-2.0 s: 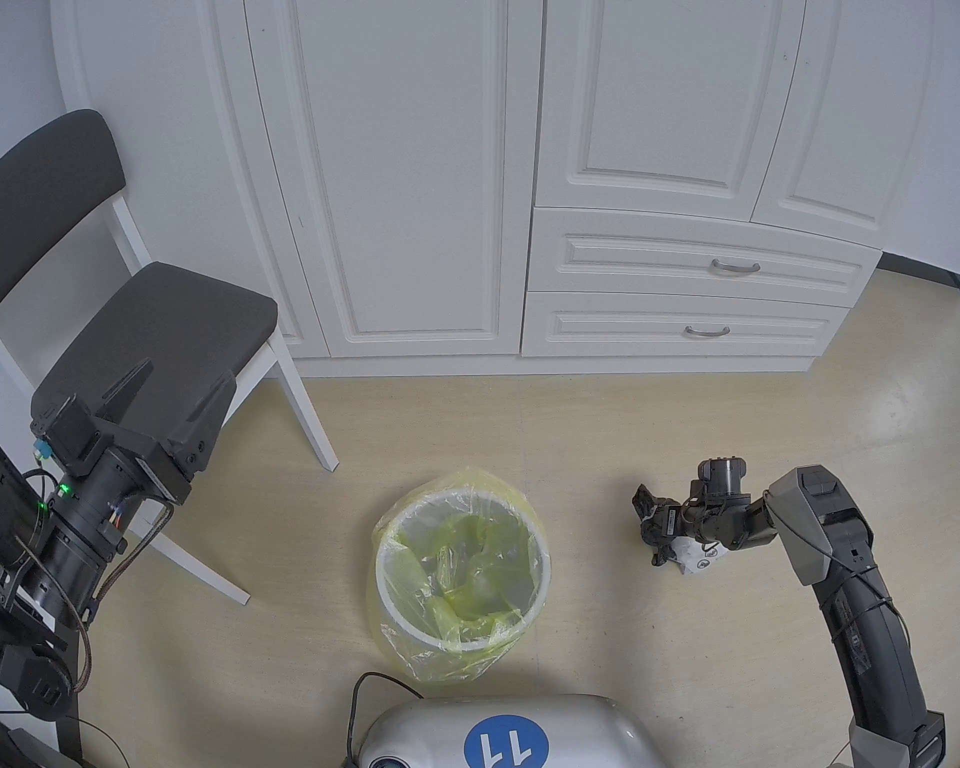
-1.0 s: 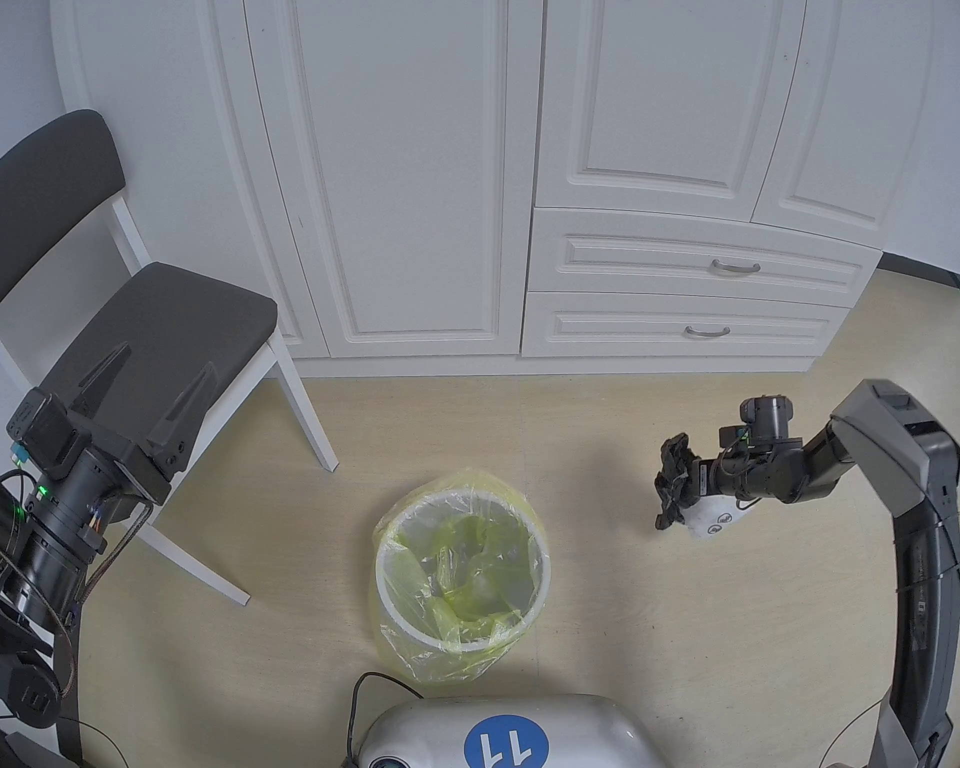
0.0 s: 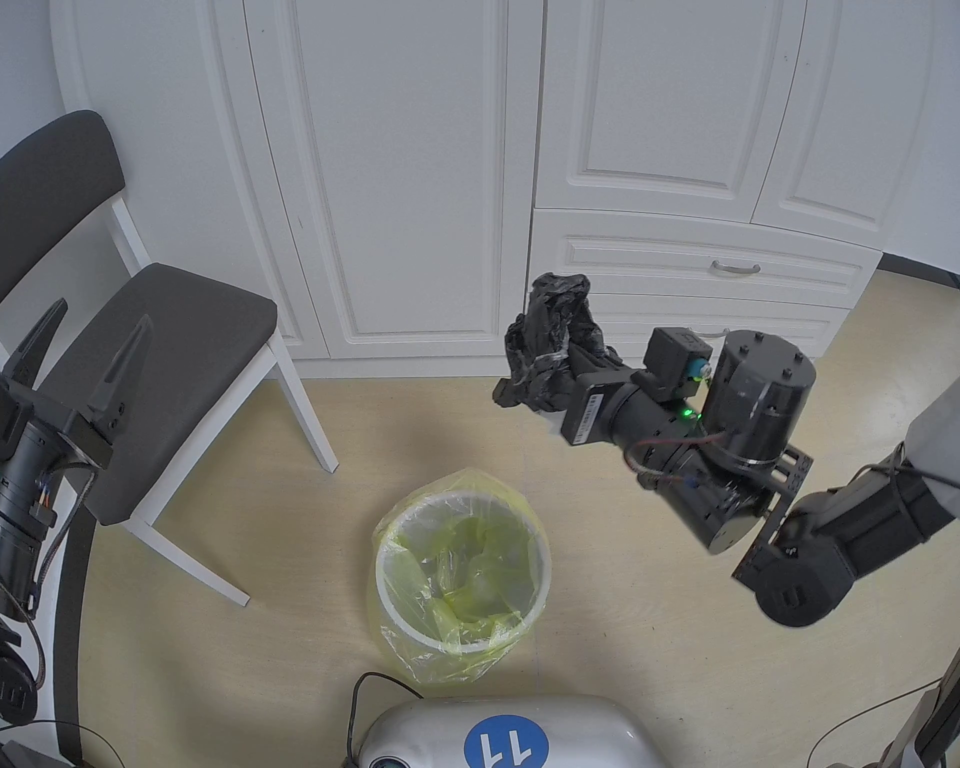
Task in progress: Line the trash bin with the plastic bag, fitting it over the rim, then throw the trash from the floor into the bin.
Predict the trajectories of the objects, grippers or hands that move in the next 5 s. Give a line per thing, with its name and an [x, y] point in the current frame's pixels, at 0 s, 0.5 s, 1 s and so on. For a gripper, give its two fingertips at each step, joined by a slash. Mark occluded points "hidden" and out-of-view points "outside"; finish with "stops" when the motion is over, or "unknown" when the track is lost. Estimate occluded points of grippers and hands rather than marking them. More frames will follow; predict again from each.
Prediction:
crumpled black and white plastic wrapper: [557, 357] [512, 395] [468, 433] [445, 470] [454, 507] [460, 527] [465, 501] [470, 492] [461, 501] [448, 514] [435, 524]
white trash bin with yellow liner: [461, 574] [458, 558] [456, 542] stops
robot's left gripper: [63, 307]/[144, 324] [45, 301]/[123, 319] [40, 298]/[118, 314] [40, 301]/[117, 317] [50, 309]/[127, 335] [37, 315]/[112, 339] [41, 319]/[117, 343] [43, 320]/[118, 345] [45, 325]/[122, 352] [50, 330]/[126, 359] [69, 344]/[149, 382]
robot's right gripper: [573, 348]/[578, 348] [517, 376]/[523, 376] [460, 437]/[466, 436] [451, 468]/[455, 467] [462, 521]/[466, 521] [462, 522]/[466, 522] [465, 495]/[469, 496] [477, 476]/[480, 477] [463, 508]/[467, 509] [449, 512]/[453, 512] [443, 515]/[446, 515]

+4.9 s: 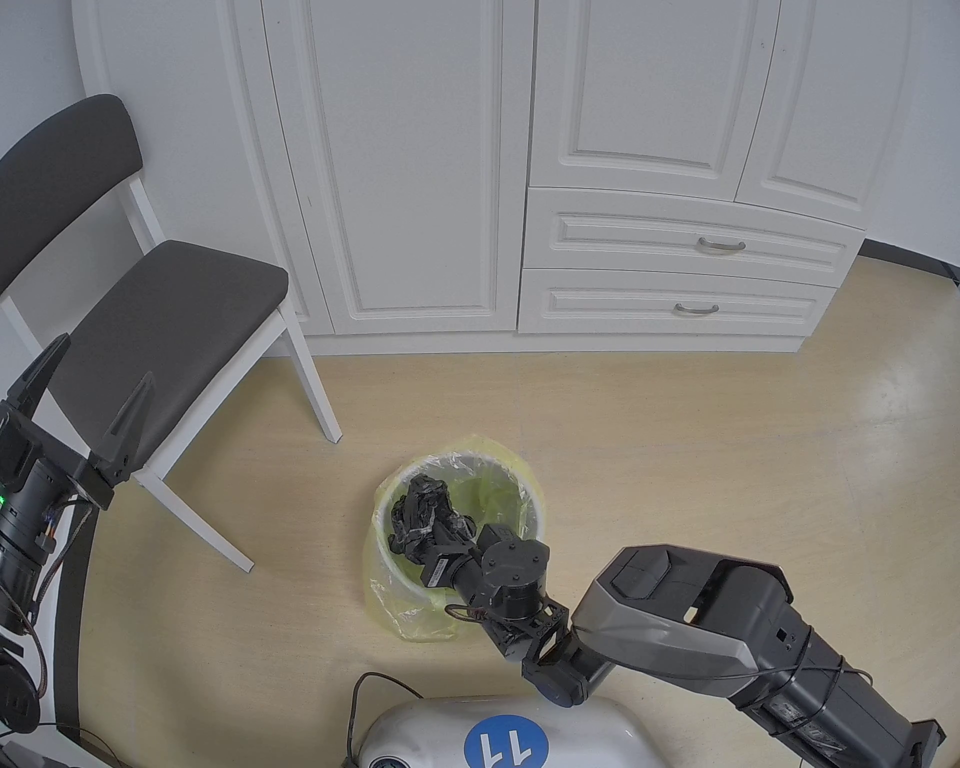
crumpled black and white plastic wrapper: [432, 525] [446, 518] [460, 511] [467, 515] [469, 528] [466, 548] stops
robot's left gripper: [67, 342]/[147, 380] [69, 344]/[149, 382] [70, 345]/[150, 383] [68, 345]/[148, 382] [66, 344]/[145, 380] [66, 345]/[145, 380] [81, 356]/[160, 393] [112, 381]/[189, 417] stops
robot's right gripper: [436, 524]/[440, 524] [462, 497]/[466, 497] [475, 504]/[478, 504] [481, 518]/[484, 518] [472, 519]/[496, 520] [450, 512]/[512, 515] [502, 454]/[572, 445] [588, 476]/[652, 455] [564, 522]/[625, 499] [555, 525]/[614, 509] [561, 548]/[620, 540]

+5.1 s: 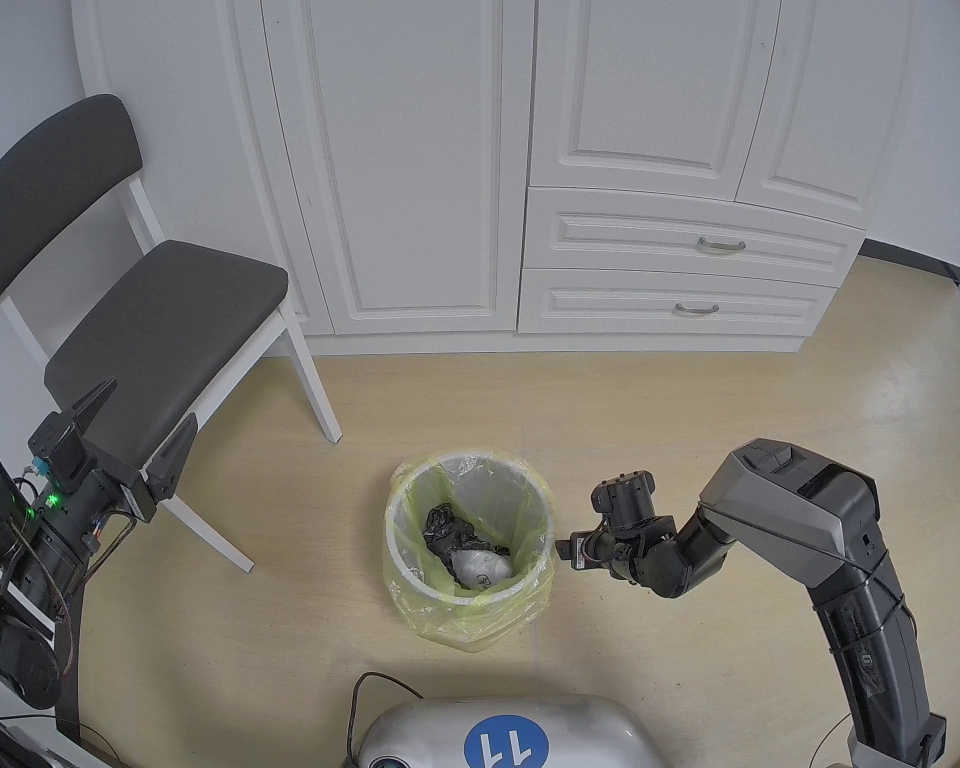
robot's left gripper: [114, 385]/[190, 420] [127, 405]/[203, 442] [159, 431]/[236, 475] [146, 411]/[230, 473] [44, 371]/[121, 409] outside/[27, 320] outside outside stops
robot's right gripper: [561, 543]/[620, 538] [584, 521]/[645, 511] [652, 447]/[720, 426] [753, 450]/[825, 434] [858, 373]/[921, 370] outside outside outside stops

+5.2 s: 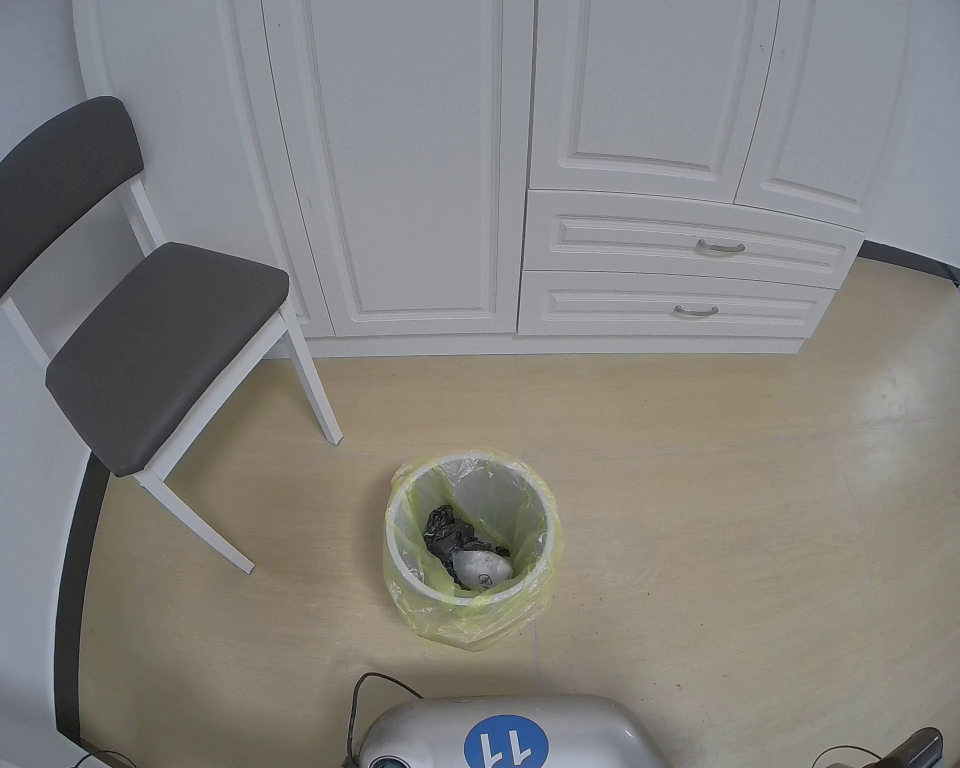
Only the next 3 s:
robot's left gripper: outside outside/[24, 614] [19, 630]/[84, 657] [24, 636]/[90, 663] [46, 647]/[115, 684] stops
robot's right gripper: outside outside [932, 615]/outside [923, 623]/outside [913, 633]/outside [893, 654]/[945, 619] [894, 653]/[946, 620]

